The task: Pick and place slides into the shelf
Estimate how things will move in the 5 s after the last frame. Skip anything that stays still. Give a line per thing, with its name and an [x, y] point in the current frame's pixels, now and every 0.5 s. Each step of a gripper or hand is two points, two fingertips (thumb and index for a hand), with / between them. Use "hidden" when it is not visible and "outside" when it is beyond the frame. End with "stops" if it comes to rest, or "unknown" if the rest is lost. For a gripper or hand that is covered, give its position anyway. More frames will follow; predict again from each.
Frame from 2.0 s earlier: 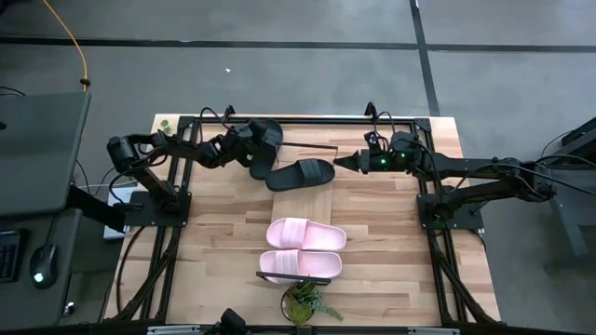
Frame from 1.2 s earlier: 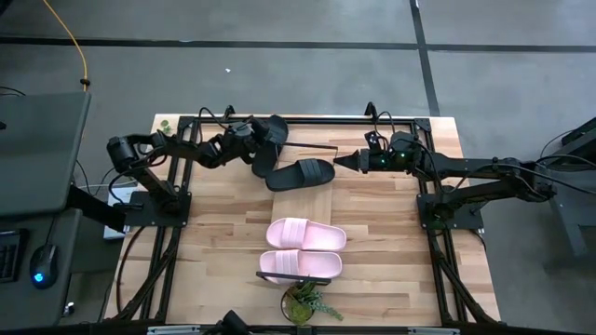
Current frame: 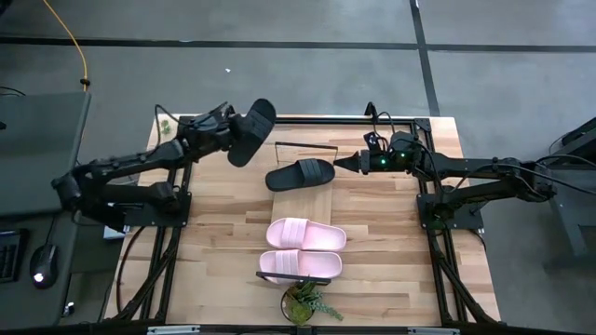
black slide sandal: [251, 133] [247, 133] [243, 139] [250, 151] [264, 168] [278, 184] [290, 197] [291, 197] [292, 197] [293, 200] [299, 202]
robot's left gripper: [254, 125]/[254, 125] [247, 127]/[247, 127] [246, 133]/[246, 133] [246, 149]/[246, 149] [265, 174]/[265, 174] [280, 182]/[280, 182] [295, 199]/[295, 199] [298, 197]/[298, 197] [299, 197]/[299, 197] [300, 200]/[300, 200] [306, 202]/[306, 203]
robot's right gripper: [333, 162]/[334, 163] [333, 162]/[334, 163] [334, 151]/[334, 153] [341, 130]/[339, 132] [342, 129]/[339, 131] [341, 130]/[339, 133] [340, 132]/[338, 134] [339, 135]/[337, 137] stops

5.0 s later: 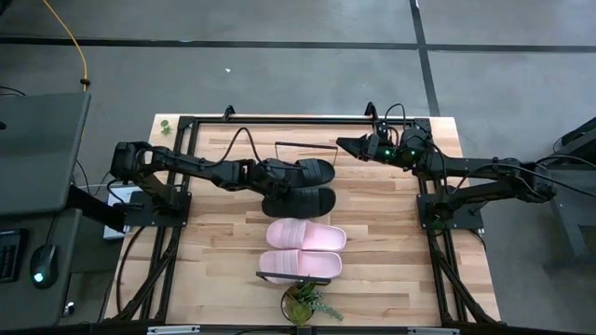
robot's left gripper: [306, 202]/[306, 203] [306, 203]/[306, 203] [306, 204]/[307, 205] [304, 203]/[308, 206] [296, 203]/[302, 210] [300, 184]/[305, 192] [298, 147]/[304, 157] [286, 133]/[290, 145] [259, 113]/[263, 127] [231, 98]/[235, 112] [237, 106]/[241, 119]
robot's right gripper: [337, 139]/[336, 141] [336, 142]/[335, 144] [336, 142]/[336, 144] [336, 142]/[336, 144] [336, 143]/[336, 144] [336, 143]/[336, 144] [336, 141]/[336, 143] [336, 143]/[336, 145] [354, 126]/[347, 124] [382, 113]/[378, 107] [394, 110]/[390, 104]

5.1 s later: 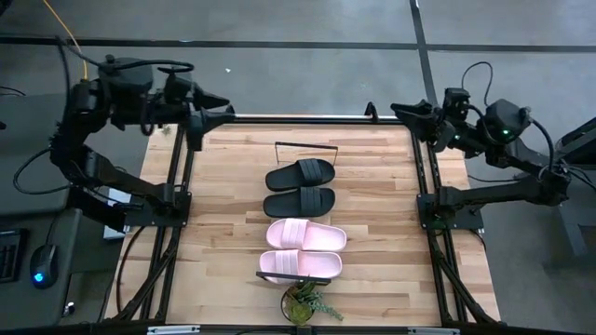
robot's left gripper: [231, 104]/[235, 117] [216, 117]/[216, 130] [213, 126]/[212, 139] [216, 135]/[215, 147] [215, 129]/[216, 142] [224, 144]/[224, 156] [221, 151]/[220, 162] [222, 156]/[221, 166] [230, 162]/[229, 171] [237, 170]/[236, 178] [239, 176]/[239, 182]
robot's right gripper: [395, 111]/[391, 105] [435, 110]/[426, 102] [429, 123]/[421, 110] [467, 131]/[453, 116] [460, 162]/[446, 145] [451, 175]/[439, 158] [453, 182]/[440, 165] [446, 184]/[433, 168] [443, 181]/[430, 166] [437, 182]/[425, 168] [407, 193]/[399, 178]

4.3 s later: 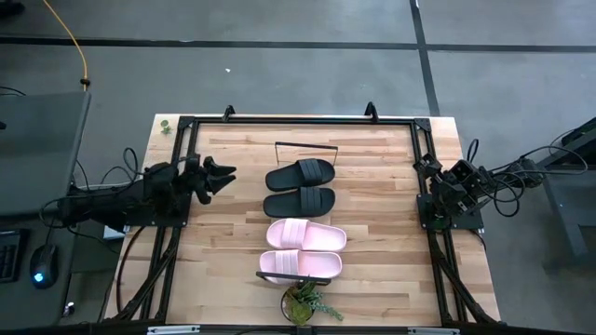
robot's left gripper: [236, 170]/[235, 177] [238, 172]/[238, 179] [239, 178]/[239, 184] [239, 181]/[239, 191] stops
robot's right gripper: [439, 182]/[426, 168] [418, 189]/[409, 174] [390, 203]/[384, 188] [375, 221]/[371, 206] [373, 226]/[369, 212] stops

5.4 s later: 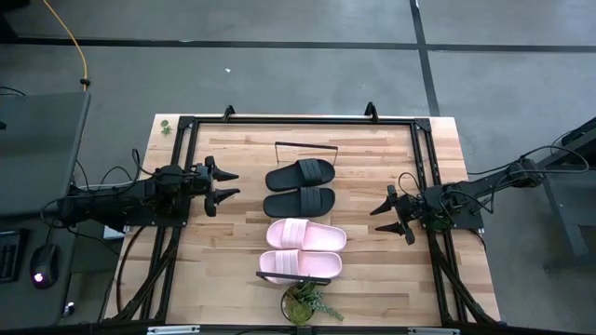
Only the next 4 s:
human hand: outside outside outside [17, 287]/[34, 266] [18, 275]/[34, 249] stops

